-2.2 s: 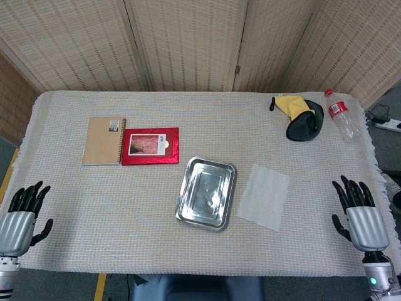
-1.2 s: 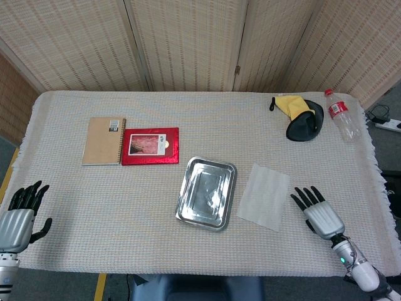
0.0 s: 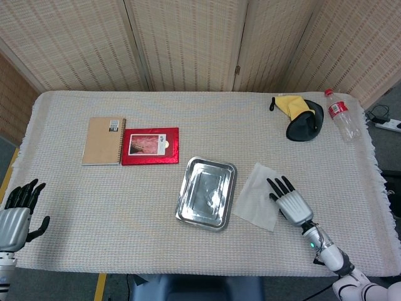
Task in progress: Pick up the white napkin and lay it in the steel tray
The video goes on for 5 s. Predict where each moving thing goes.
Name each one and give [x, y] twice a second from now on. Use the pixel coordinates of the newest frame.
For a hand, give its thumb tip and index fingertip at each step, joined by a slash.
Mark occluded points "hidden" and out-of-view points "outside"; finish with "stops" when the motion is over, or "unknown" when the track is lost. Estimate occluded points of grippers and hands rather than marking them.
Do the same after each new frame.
white napkin: [262, 197] [264, 202] [264, 200] [263, 201] [262, 198] [255, 187] [228, 188] [215, 196] [211, 196] stops
right robot hand: [271, 195]/[268, 179] [276, 199]/[273, 183] [280, 193]/[277, 178] [279, 193]/[276, 179] [278, 189]/[273, 173] [266, 180]/[259, 161] [245, 178]/[237, 160] [232, 184]/[224, 169] [228, 185]/[221, 170] [226, 183]/[220, 166] [226, 183]/[220, 162]

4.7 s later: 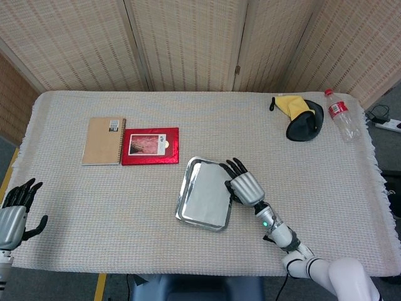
left robot hand: [46, 216]/[42, 182] [46, 216]/[43, 185] [46, 216]/[44, 185] [48, 217]/[45, 184] [49, 217]/[45, 185] [49, 217]/[46, 185] [50, 218]/[48, 186] [53, 220]/[51, 187] stops
right robot hand: [226, 182]/[220, 164] [226, 183]/[219, 161] [228, 182]/[222, 161] [234, 196]/[218, 166] [231, 196]/[213, 166] [228, 196]/[209, 165] [228, 195]/[208, 166] [225, 192]/[207, 166] [219, 193]/[203, 171] [232, 196]/[214, 170] [240, 203]/[221, 180]

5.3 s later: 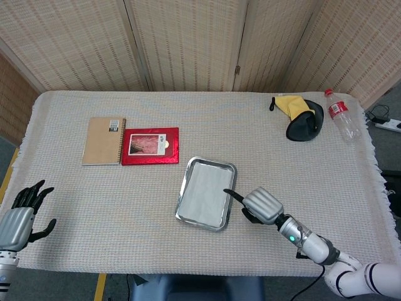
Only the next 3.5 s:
right robot hand: [243, 210]/[224, 190] [226, 214]/[207, 198] [218, 214]/[200, 199] [209, 218]/[192, 204] [210, 221]/[193, 206] [209, 213]/[191, 197] [289, 202]/[277, 176] [333, 213]/[323, 184]

